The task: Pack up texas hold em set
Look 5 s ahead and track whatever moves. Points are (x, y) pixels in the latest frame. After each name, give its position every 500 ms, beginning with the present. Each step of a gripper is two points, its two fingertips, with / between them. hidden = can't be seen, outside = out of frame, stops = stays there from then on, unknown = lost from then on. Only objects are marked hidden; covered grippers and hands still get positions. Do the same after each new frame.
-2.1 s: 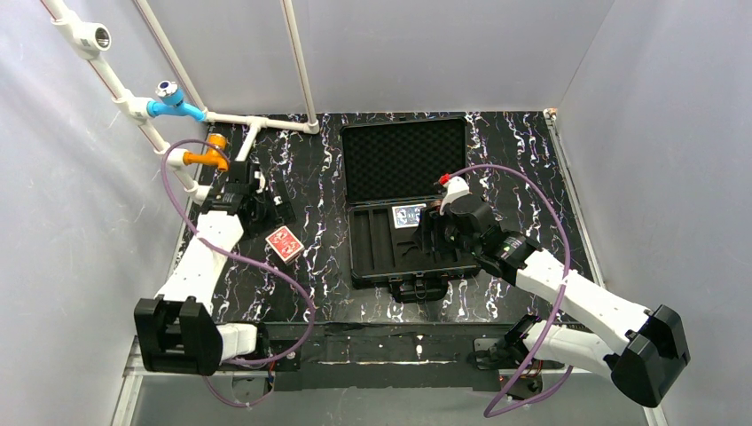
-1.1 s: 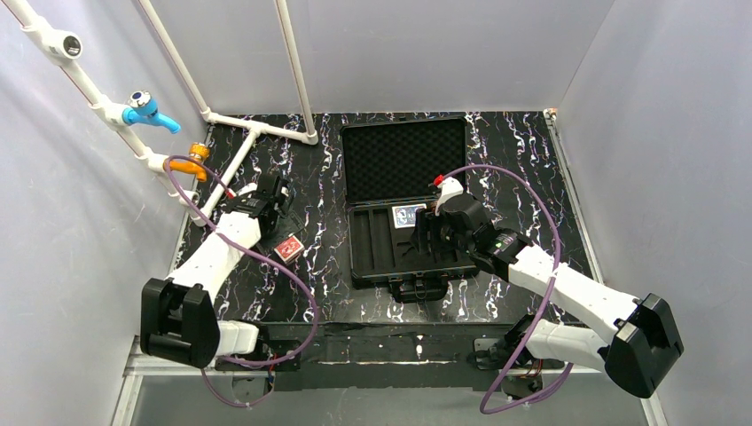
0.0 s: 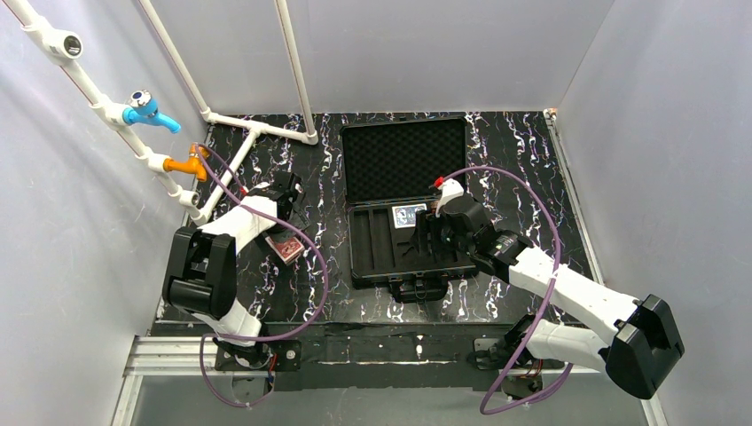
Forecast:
red card deck: (284, 245) (287, 245) (286, 244) (282, 239) (278, 223) (337, 211) (380, 211) (408, 223) (415, 236) (415, 243) (416, 244)
left gripper: (295, 233)/(271, 252) (296, 235)/(275, 253) (297, 236)/(275, 250) (295, 233)/(270, 241) (294, 217)/(263, 224) (347, 203)/(323, 224) (387, 202)/(369, 228) (413, 212)/(400, 236) (419, 224)/(412, 248) (419, 232)/(416, 255) (419, 231)/(419, 255)
right gripper: (419, 233)/(424, 252) (419, 233)/(424, 252) (420, 233)/(425, 252) (421, 233)/(426, 252) (423, 233)/(428, 252) (438, 219)/(450, 240) (453, 213)/(469, 233) (469, 214)/(485, 231) (477, 216)/(494, 232) (481, 218)/(500, 233) (481, 218)/(500, 234)

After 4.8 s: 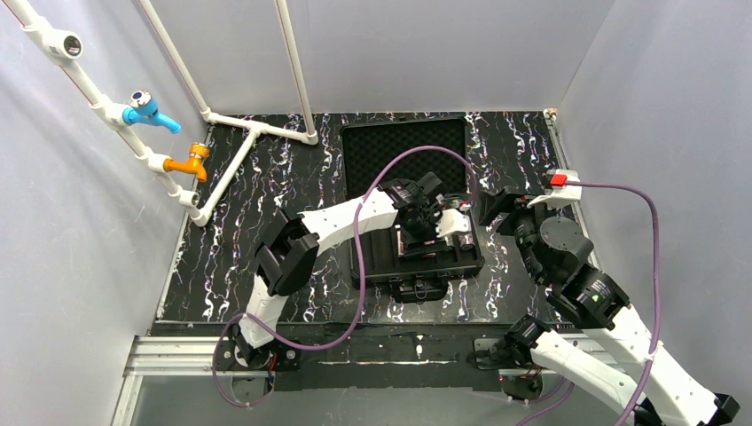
left gripper: (419, 231)/(418, 254) (420, 232)/(421, 256) (420, 234)/(422, 257) (421, 236)/(423, 261) (422, 238)/(424, 263) (421, 239)/(424, 264) (416, 241)/(410, 261) (417, 242)/(409, 259) stops

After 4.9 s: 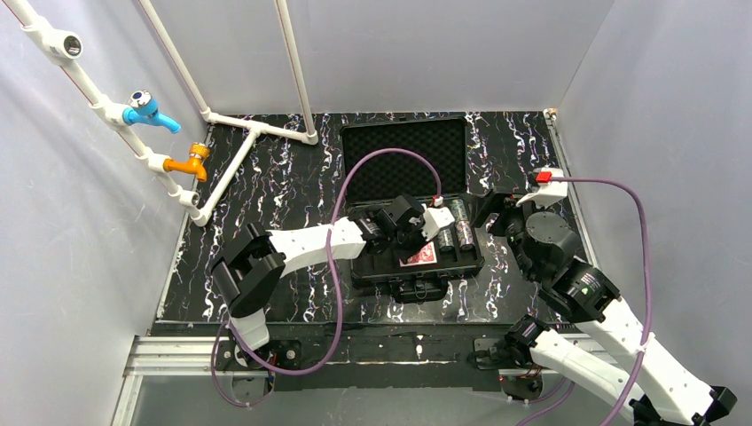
left gripper: (414, 242)/(404, 259) (420, 246)/(402, 265) (396, 254)/(379, 279) (381, 253)/(365, 281) (371, 245)/(355, 276) (361, 248)/(343, 278) (354, 254)/(333, 284) stops
right gripper: (474, 221)/(492, 235) (468, 218)/(486, 232) (451, 201)/(469, 215) (430, 169)/(447, 186) (410, 147)/(428, 166) (397, 122)/(414, 145) (390, 106)/(407, 133) (385, 111)/(404, 140) (382, 111)/(400, 140) stops

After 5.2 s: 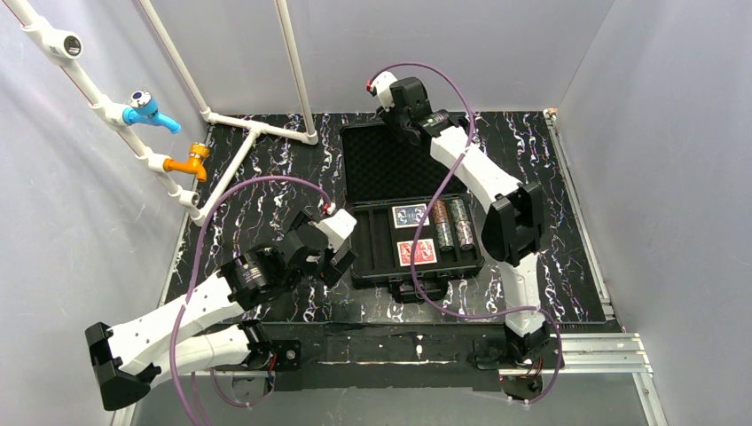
black poker case: (410, 205) (413, 208) (417, 211) (417, 208) (417, 208) (417, 208) (417, 208) (417, 208) (421, 206) (429, 200) (435, 197)
left gripper: (354, 254)/(331, 284) (352, 252)/(329, 283) (350, 249)/(327, 281) (348, 246)/(326, 279) (347, 241)/(328, 274) (349, 205)/(334, 233) (354, 125)/(346, 139) (356, 114)/(348, 125) (362, 129)/(354, 140) (372, 158)/(365, 167) (383, 161)/(374, 171)
right gripper: (381, 114)/(396, 133) (397, 126)/(410, 146) (416, 147)/(428, 169) (426, 180)/(438, 203) (439, 199)/(449, 222) (448, 223)/(456, 246) (451, 257)/(459, 277) (449, 272)/(458, 289) (445, 272)/(455, 289) (438, 266)/(448, 284) (439, 248)/(449, 267)

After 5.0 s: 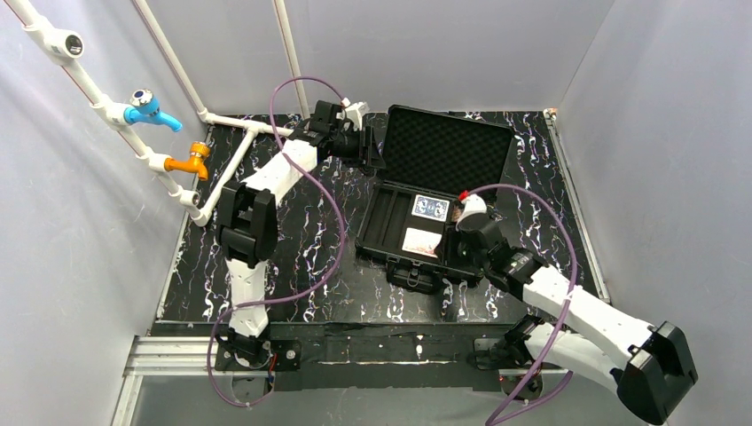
black poker case: (435, 197) (435, 197) (435, 197) (435, 197) (435, 197) (435, 197) (437, 195) (441, 198) (442, 210) (438, 224) (439, 223)
left gripper: (383, 161)/(374, 171) (376, 188)/(369, 201) (381, 222)/(372, 234) (385, 240)/(374, 252) (394, 252)/(382, 264) (396, 262)/(385, 274) (400, 267)/(389, 278) (406, 267)/(395, 278) (399, 273)/(388, 284) (384, 284)/(372, 296) (379, 270)/(369, 281)
right gripper: (439, 248)/(449, 267) (439, 165)/(455, 176) (495, 109)/(509, 125) (501, 107)/(513, 120) (481, 98)/(494, 112) (470, 105)/(484, 116) (468, 111)/(482, 120) (472, 120)/(487, 130) (469, 140)/(485, 151) (455, 161)/(472, 172) (446, 195)/(463, 204)

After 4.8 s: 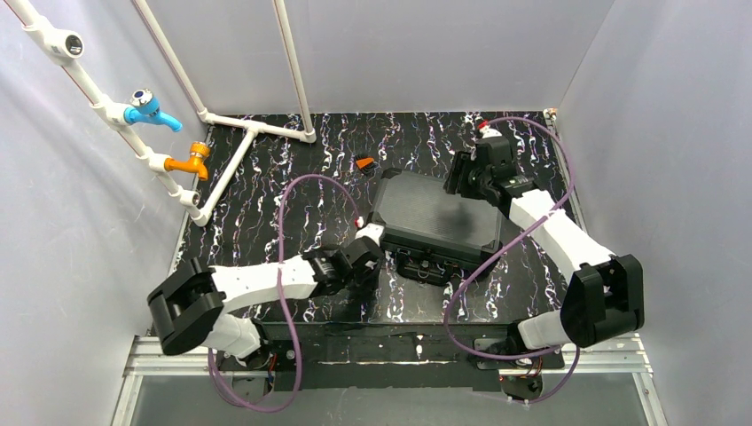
black poker case: (438, 224) (442, 222) (460, 212) stops
left gripper: (377, 280)/(367, 292) (382, 250)/(372, 260) (400, 215)/(391, 224) (387, 224)/(377, 233) (394, 246)/(383, 254) (402, 253)/(390, 261) (410, 250)/(399, 258) (416, 248)/(407, 257) (419, 248)/(409, 257) (421, 247)/(412, 255) (427, 239)/(417, 247)
right gripper: (447, 187)/(464, 197) (444, 210)/(462, 218) (429, 215)/(447, 224) (434, 228)/(452, 236) (444, 215)/(461, 224) (448, 218)/(465, 227) stops

